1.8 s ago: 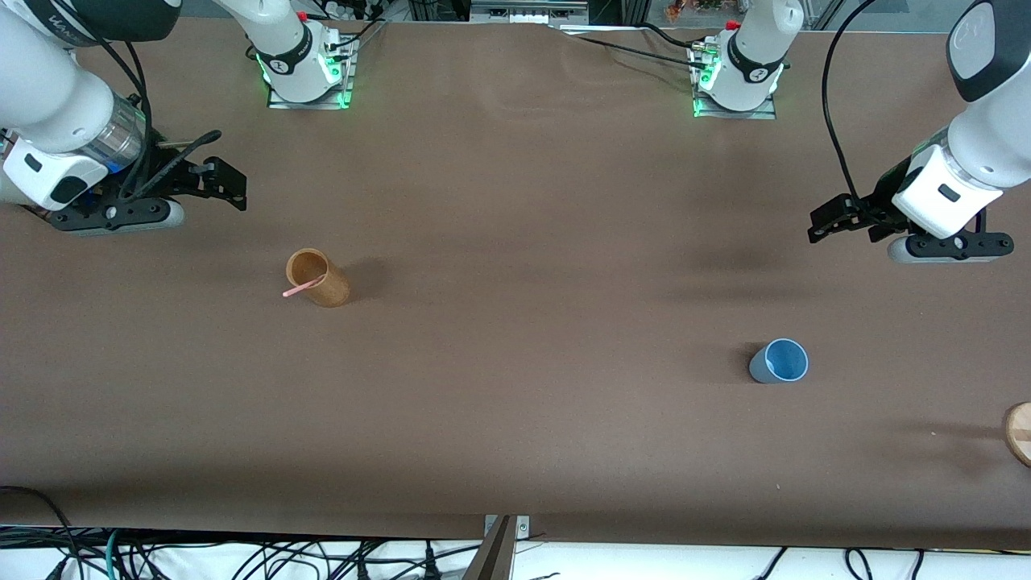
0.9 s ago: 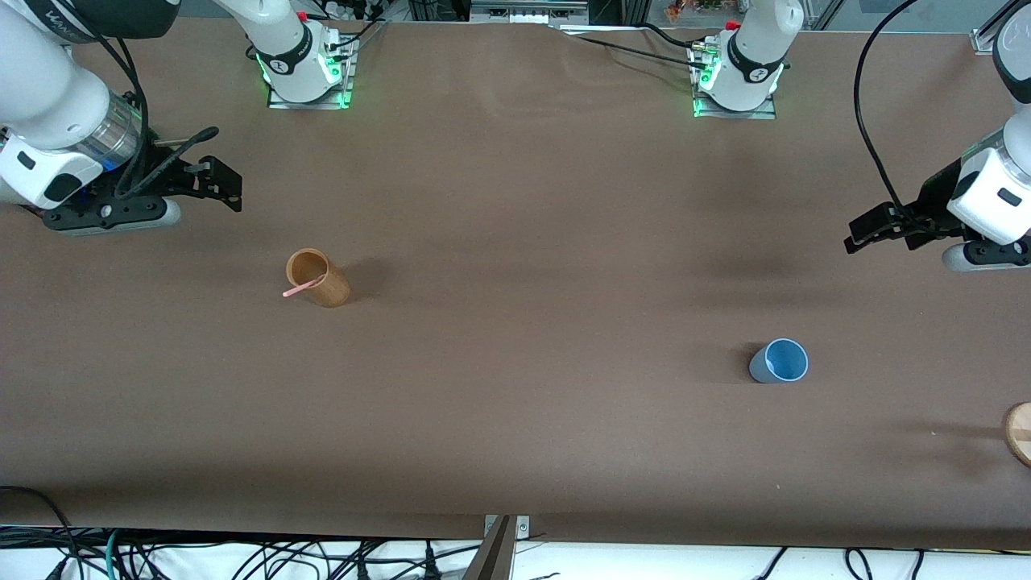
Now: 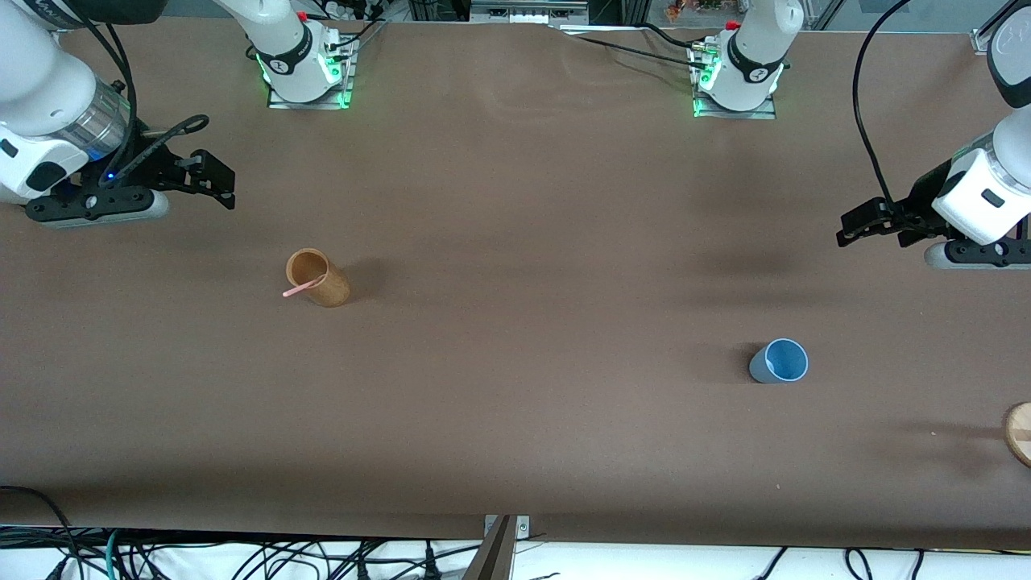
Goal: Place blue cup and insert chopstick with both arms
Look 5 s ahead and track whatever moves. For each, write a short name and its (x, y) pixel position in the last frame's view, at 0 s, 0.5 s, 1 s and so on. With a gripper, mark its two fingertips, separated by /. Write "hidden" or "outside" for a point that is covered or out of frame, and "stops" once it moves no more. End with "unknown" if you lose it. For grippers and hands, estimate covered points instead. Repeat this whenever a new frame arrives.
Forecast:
pink chopstick: (311, 285) (311, 285) (311, 285) (311, 285) (311, 285) (311, 285) (311, 285) hidden hidden (267, 252) (262, 246)
robot's left gripper: (841, 240)/(898, 241) (839, 236)/(895, 236) (839, 233)/(895, 234) (828, 248)/(883, 248) (783, 289)/(834, 291) (759, 324)/(805, 325) (741, 352)/(785, 353) (751, 360)/(778, 361) (764, 361)/(766, 362) (676, 351)/(679, 351) (578, 328)/(581, 328)
robot's right gripper: (166, 212)/(229, 205) (166, 212)/(229, 205) (183, 236)/(243, 229) (189, 244)/(249, 238) (213, 267)/(268, 261) (249, 295)/(298, 289) (268, 297)/(308, 292) (288, 296)/(299, 295) (286, 287)/(291, 287) (255, 266)/(260, 265) (250, 259)/(255, 259)

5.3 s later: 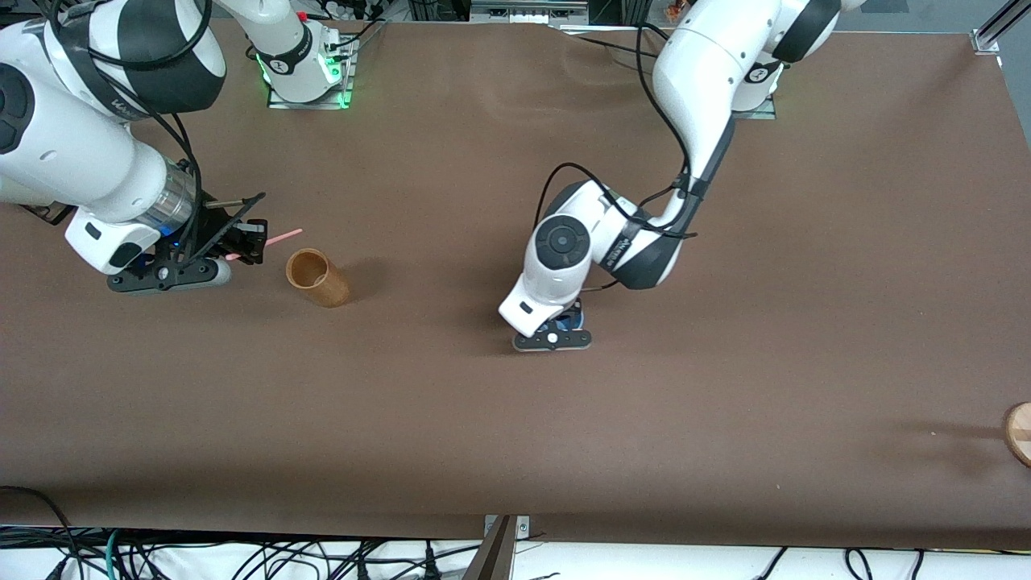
pink chopstick: (264, 245) (281, 241) (290, 238) (308, 233) (378, 233) (451, 257) (505, 287) (514, 294) (517, 302) stops
robot's left gripper: (538, 319)/(541, 319) (522, 319)/(533, 318) (508, 322)/(550, 314) (587, 332)/(636, 319) (759, 327)/(813, 318) (911, 307)/(971, 301) (917, 296)/(984, 295) (931, 237)/(1002, 238) (890, 200)/(955, 208) (878, 197)/(941, 203) (865, 197)/(928, 204)
robot's right gripper: (253, 259)/(258, 258) (270, 255)/(276, 255) (278, 253)/(283, 253) (291, 249)/(296, 249) (360, 242)/(365, 242) (458, 270)/(463, 271) (493, 299)/(498, 299) (505, 305)/(509, 306) (504, 315)/(509, 315) stops

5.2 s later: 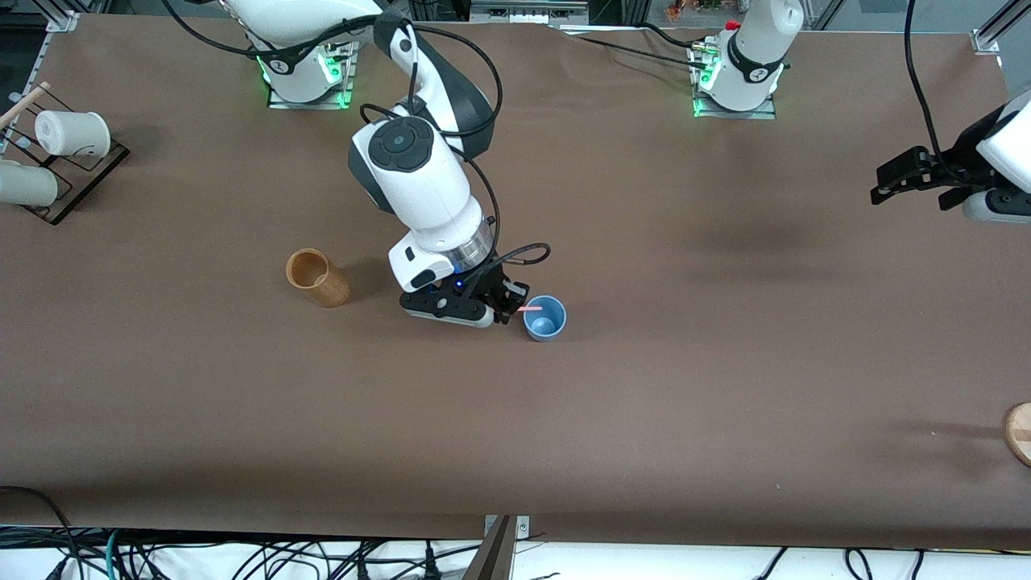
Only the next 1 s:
pink chopstick: (517, 309) (543, 327) (560, 327)
robot's right gripper: (501, 319)/(505, 320) (496, 325)/(514, 328) (459, 306)/(511, 314)

